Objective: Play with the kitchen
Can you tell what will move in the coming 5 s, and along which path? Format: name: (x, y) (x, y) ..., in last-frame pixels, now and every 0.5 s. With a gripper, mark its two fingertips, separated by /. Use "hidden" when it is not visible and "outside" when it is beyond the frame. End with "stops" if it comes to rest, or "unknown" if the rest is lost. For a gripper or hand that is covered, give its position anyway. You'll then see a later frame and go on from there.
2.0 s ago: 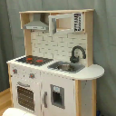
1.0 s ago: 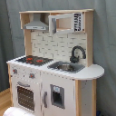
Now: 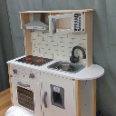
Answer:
gripper: outside outside outside outside outside outside (0, 33)/(5, 45) (6, 33)/(11, 46) (13, 33)/(18, 46) (19, 30)/(23, 44) (27, 27)/(30, 42)

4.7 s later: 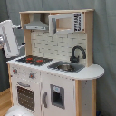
white toy microwave door: (67, 24) (67, 24) (67, 24) (67, 24) (67, 24) (67, 24) (67, 24) (67, 24) (66, 23) (64, 23) (64, 22)
gripper: (21, 28)/(25, 43) (30, 27)/(33, 41) (37, 25)/(40, 39) (42, 24)/(45, 38) (45, 30)/(45, 30) (49, 29)/(49, 29) (56, 30)/(56, 30) (59, 30)/(59, 30) (60, 28)/(60, 28) (54, 27)/(54, 27) (51, 26)/(51, 26)

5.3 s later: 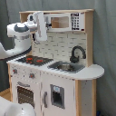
white toy microwave door: (64, 22) (64, 22) (65, 22) (66, 21) (67, 21) stops
gripper: (51, 26)/(51, 26) (51, 26)/(51, 26) (50, 25)/(50, 25) (52, 25)/(52, 25) (52, 24)/(52, 24) (46, 19)/(47, 24) (44, 16)/(47, 27) (40, 16)/(43, 27) (37, 18)/(40, 29) (37, 23)/(39, 34) (39, 30)/(40, 41)

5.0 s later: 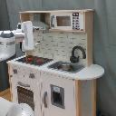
gripper: (39, 30)/(40, 41) (34, 37)/(35, 48) (28, 44)/(29, 55) (22, 50)/(24, 60) (19, 57)/(22, 66) (17, 62)/(21, 70) (16, 66)/(22, 74) (17, 69)/(23, 76) (18, 72)/(25, 78) (21, 72)/(28, 78) (23, 73)/(30, 78)

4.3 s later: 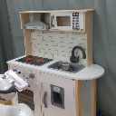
gripper: (20, 72)/(27, 78) (23, 72)/(30, 78) (24, 74)/(32, 80) (26, 74)/(33, 81) (28, 73)/(35, 81) (28, 72)/(35, 80) (29, 72)/(35, 80) (30, 74)/(34, 78) (32, 75)/(32, 75) stops

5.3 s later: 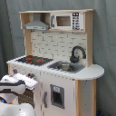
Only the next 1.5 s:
gripper: (32, 75)/(32, 75) (32, 75)/(32, 75) (31, 75)/(31, 75) (28, 75)/(35, 76)

